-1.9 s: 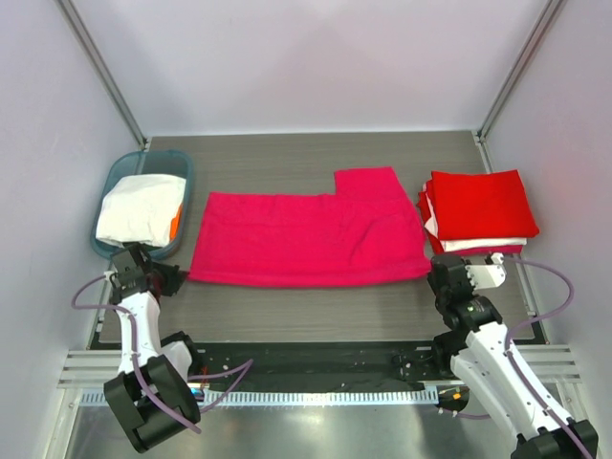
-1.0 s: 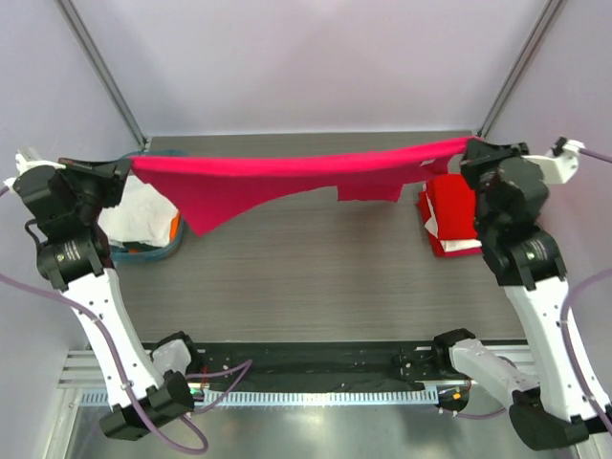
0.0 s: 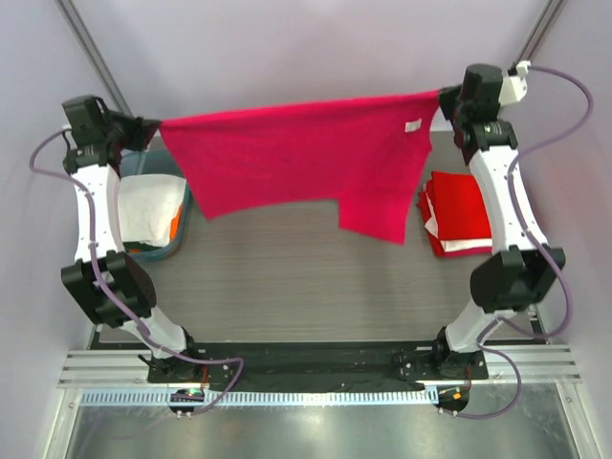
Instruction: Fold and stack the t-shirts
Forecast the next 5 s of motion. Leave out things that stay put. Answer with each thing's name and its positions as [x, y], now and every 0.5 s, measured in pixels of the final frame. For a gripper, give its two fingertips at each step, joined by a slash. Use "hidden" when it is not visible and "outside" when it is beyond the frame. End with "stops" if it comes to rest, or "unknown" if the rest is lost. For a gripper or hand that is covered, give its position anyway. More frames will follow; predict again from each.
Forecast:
pink t-shirt: [309, 156] [297, 105] [310, 179] [315, 195] [317, 209] [318, 223] [317, 229] stops
left gripper: [161, 121]/[161, 125] [160, 97]/[160, 101] [192, 193]/[192, 197] [196, 215]/[196, 219] [194, 251]/[194, 255] [190, 264]/[189, 269] [193, 260]/[188, 270] [228, 205]/[212, 223] [317, 195]/[297, 201] [357, 199]/[339, 202] [368, 205]/[357, 208]
right gripper: [439, 92]/[439, 97] [437, 79]/[437, 84] [419, 190]/[420, 194] [423, 223]/[424, 227] [425, 251]/[426, 255] [434, 266]/[435, 271] [430, 259]/[435, 271] [413, 227]/[423, 238] [391, 224]/[403, 232] [388, 230]/[399, 236] [387, 230]/[398, 236]

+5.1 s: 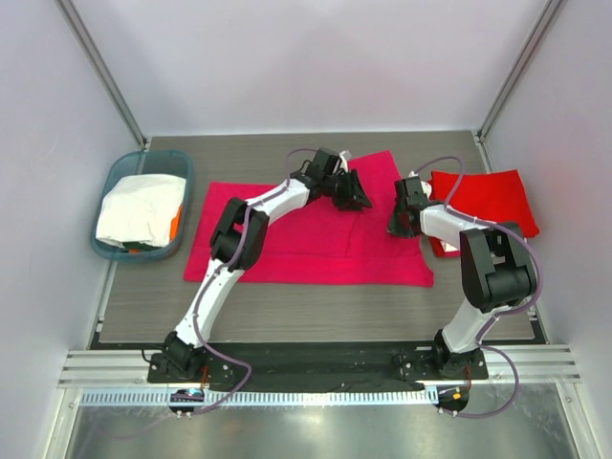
left gripper: [371, 207]/[361, 210] [372, 214]/[358, 216] [369, 213]/[362, 215] [369, 213]/[360, 214] [373, 213]/[361, 214] [372, 219]/[359, 218] [372, 220]/[357, 218] [372, 221]/[364, 221] [370, 226]/[368, 228] [371, 230]/[368, 232] [370, 239]/[367, 241]

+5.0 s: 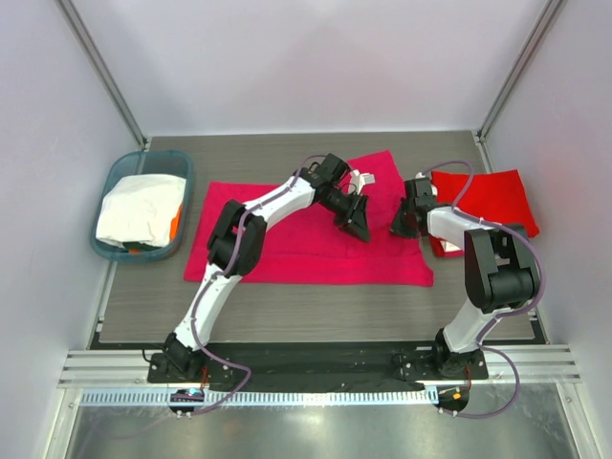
left gripper: [370, 240]/[367, 242] [369, 212]/[352, 213] [381, 213]/[366, 213] [378, 221]/[363, 219] [370, 233]/[366, 234] [365, 233]/[362, 234] [359, 234]/[356, 235] [350, 226]/[347, 226] [351, 219]/[348, 219] [354, 222]/[339, 217] [375, 236]/[360, 233]
right gripper: [390, 230]/[400, 236] [390, 230]/[401, 236] [390, 230]/[401, 236] [390, 230]/[401, 236] [391, 230]/[401, 236] [391, 230]/[401, 236] [391, 230]/[401, 236] [391, 230]/[401, 236] [391, 230]/[401, 236] [393, 230]/[404, 237] [393, 209]/[406, 218]

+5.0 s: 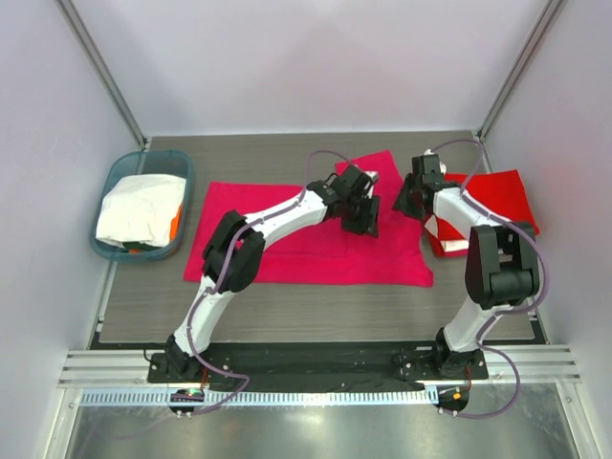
left gripper: [377, 237]/[361, 234] [371, 245]/[357, 244] [371, 245]/[357, 244] [371, 245]/[357, 244] [371, 245]/[357, 244] [370, 246]/[355, 246] [354, 247]/[339, 252] [324, 255]/[304, 265] [307, 261]/[284, 273] [268, 256]/[253, 271] [229, 264]/[212, 280]
right gripper: [393, 208]/[406, 216] [391, 211]/[403, 219] [389, 209]/[401, 215] [389, 209]/[400, 214] [392, 204]/[402, 209] [393, 197]/[405, 204] [395, 209]/[408, 217] [398, 248]/[412, 257] [402, 269]/[417, 278] [405, 276]/[421, 288] [411, 278]/[427, 291]

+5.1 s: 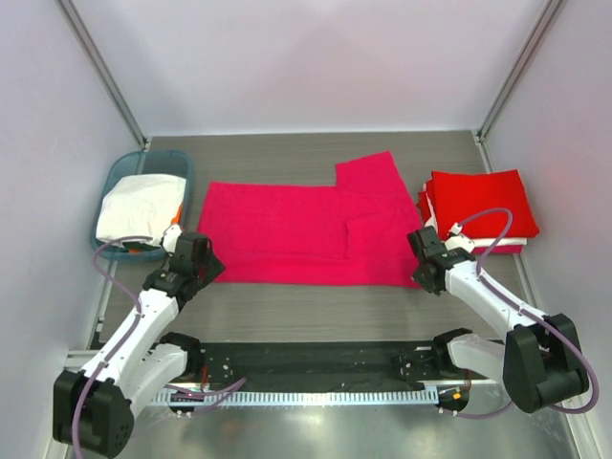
left gripper: [225, 267]/[207, 282] [214, 267]/[198, 286] [210, 273]/[201, 280] [209, 280]/[200, 290] [210, 273]/[193, 294] [220, 210]/[195, 241] [220, 158]/[194, 195] [229, 169]/[200, 200] [229, 174]/[201, 199] [227, 178]/[201, 196] [219, 185]/[202, 196]
right gripper: [412, 278]/[427, 291] [412, 267]/[427, 279] [404, 268]/[421, 280] [410, 274]/[424, 288] [411, 254]/[427, 267] [392, 170]/[406, 181] [384, 147]/[400, 158] [376, 153]/[391, 161] stops

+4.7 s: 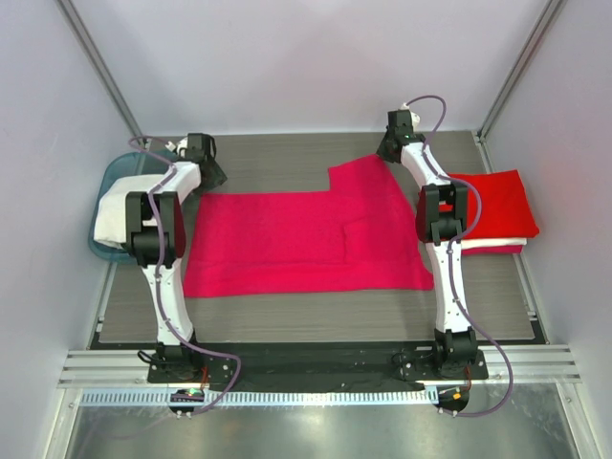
pink t-shirt: [310, 237] [310, 237] [310, 237] [310, 238] [309, 242] [309, 247] [308, 251] [307, 255] stops
left gripper: [226, 179]/[201, 195] [214, 189]/[203, 196] [207, 195]/[202, 198] [205, 197]/[200, 200] [203, 203]/[198, 206] [200, 209]/[196, 211] [201, 217]/[197, 220] [202, 229]/[198, 233] [199, 237]/[194, 242] [203, 243]/[194, 252] [208, 236]/[187, 257]
right gripper: [377, 154]/[387, 161] [378, 155]/[386, 162] [379, 160]/[383, 164] [386, 156]/[389, 160] [394, 166]/[397, 170] [403, 176]/[406, 180] [409, 191]/[412, 195] [414, 214]/[416, 218] [420, 236]/[422, 241] [420, 260]/[423, 267] [416, 254]/[425, 272]

